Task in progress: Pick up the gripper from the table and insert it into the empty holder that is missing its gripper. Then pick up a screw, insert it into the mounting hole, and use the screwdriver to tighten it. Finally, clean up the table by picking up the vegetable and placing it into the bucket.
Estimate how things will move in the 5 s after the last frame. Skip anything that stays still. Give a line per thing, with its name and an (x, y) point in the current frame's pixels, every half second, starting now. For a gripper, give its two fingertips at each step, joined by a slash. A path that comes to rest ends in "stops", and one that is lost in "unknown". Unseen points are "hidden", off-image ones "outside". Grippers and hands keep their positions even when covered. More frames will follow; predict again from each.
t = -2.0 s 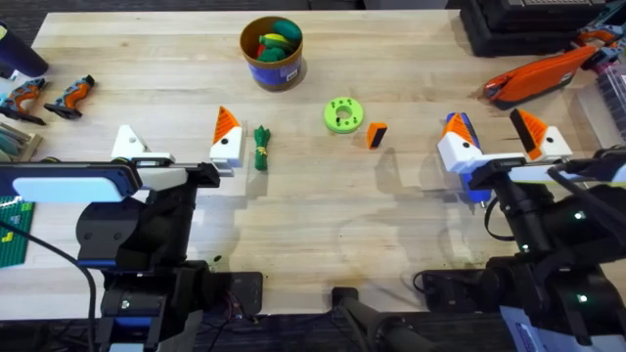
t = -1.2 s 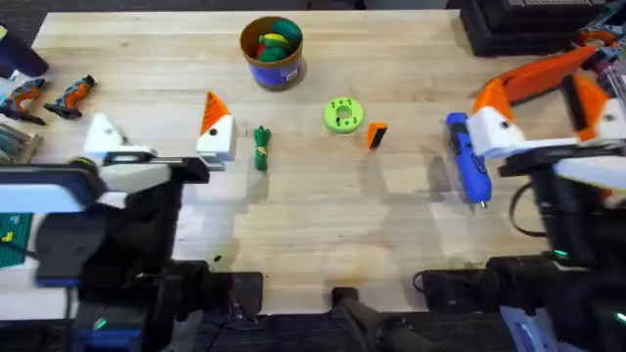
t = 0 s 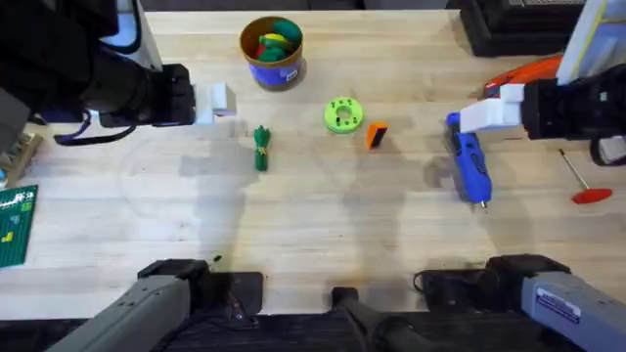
left gripper: (147, 110)/(226, 110) (182, 123)/(253, 131) (211, 130)/(276, 140) (219, 135)/(282, 148) (228, 139)/(271, 152) (232, 120)/(252, 131) (213, 84)/(253, 93) (186, 70)/(268, 75) (180, 56)/(264, 59) (172, 37)/(259, 38) (154, 25)/(245, 14)

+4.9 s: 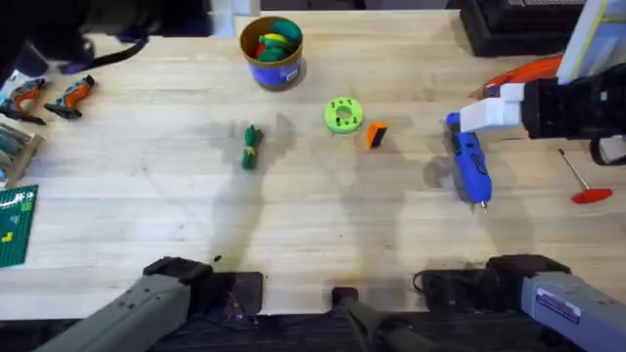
left gripper: (162, 18)/(252, 12) (119, 55)/(214, 25) (104, 58)/(210, 29) (108, 80)/(210, 52) (112, 103)/(210, 75) (145, 117)/(236, 102) (193, 125)/(276, 139) (248, 135)/(317, 193) (266, 148)/(324, 222) stops

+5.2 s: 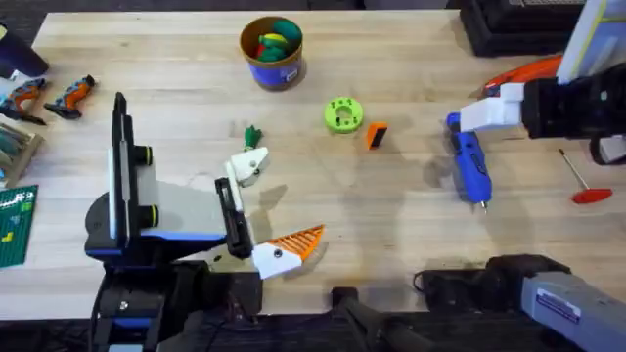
orange gripper fingertip: (377, 135) (377, 135) (377, 135) (377, 135) (377, 135) (377, 135) (379, 134) (380, 134) (379, 96) (354, 67) (322, 75)
right gripper: (464, 122)/(530, 126) (449, 124)/(515, 123) (404, 134)/(464, 125) (363, 137)/(419, 126) (357, 138)/(412, 130) (354, 138)/(405, 134) (364, 136)/(398, 133) (375, 133)/(391, 133) (376, 96)/(386, 99) (352, 68)/(358, 75) (320, 75)/(326, 82)

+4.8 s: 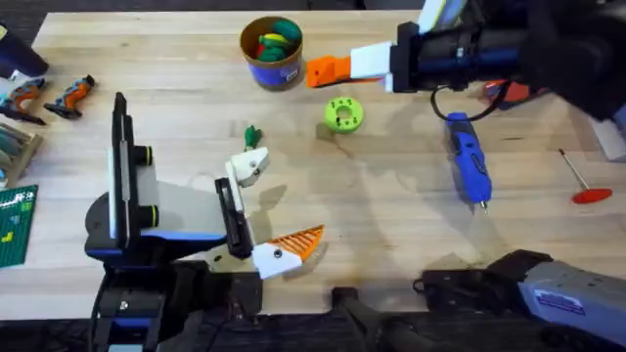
orange gripper fingertip: (328, 71) (313, 80) (298, 89) (291, 115) (306, 143) (299, 154) (292, 165) (285, 176) (280, 172) (275, 169) (270, 165)
right gripper: (325, 70)/(331, 77) (312, 82)/(318, 89) (299, 93)/(306, 101) (296, 116)/(303, 124) (313, 140)/(320, 149) (306, 151)/(313, 160) (300, 163)/(306, 171) (293, 174)/(299, 182) (289, 171)/(295, 179) (284, 168)/(291, 175) (280, 164)/(287, 172)

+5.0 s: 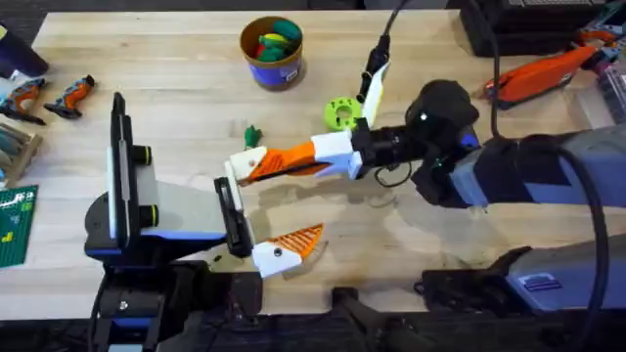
left gripper: (266, 149)/(323, 223) (264, 147)/(322, 221) (271, 150)/(322, 220) (302, 167)/(324, 226) stops
right gripper: (280, 164)/(287, 172) (274, 163)/(282, 171) (273, 156)/(283, 167) (295, 131)/(312, 147) (317, 114)/(351, 104) (327, 110)/(372, 87) (323, 120)/(368, 100) (324, 125)/(360, 108) (327, 126)/(353, 113) (330, 125)/(349, 116) (333, 124)/(344, 118)

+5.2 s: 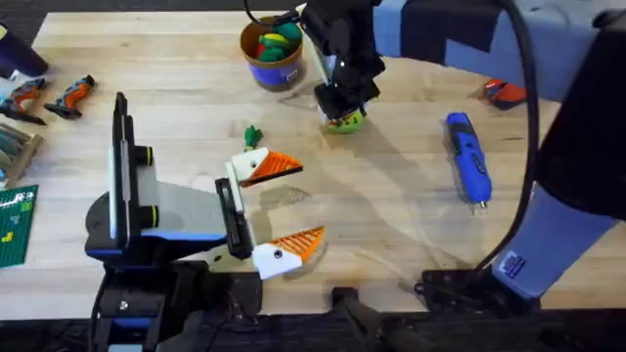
small black screw: (338, 120) (338, 120) (339, 107) (336, 65) (325, 76) hidden hidden hidden hidden hidden hidden
right gripper: (335, 123)/(342, 119) (335, 121)/(342, 118) (335, 106)/(343, 103) (333, 64)/(340, 61) (307, 92)/(314, 89) (271, 133)/(278, 131) (254, 156)/(260, 154) (250, 162)/(257, 160) (249, 164)/(256, 162) stops

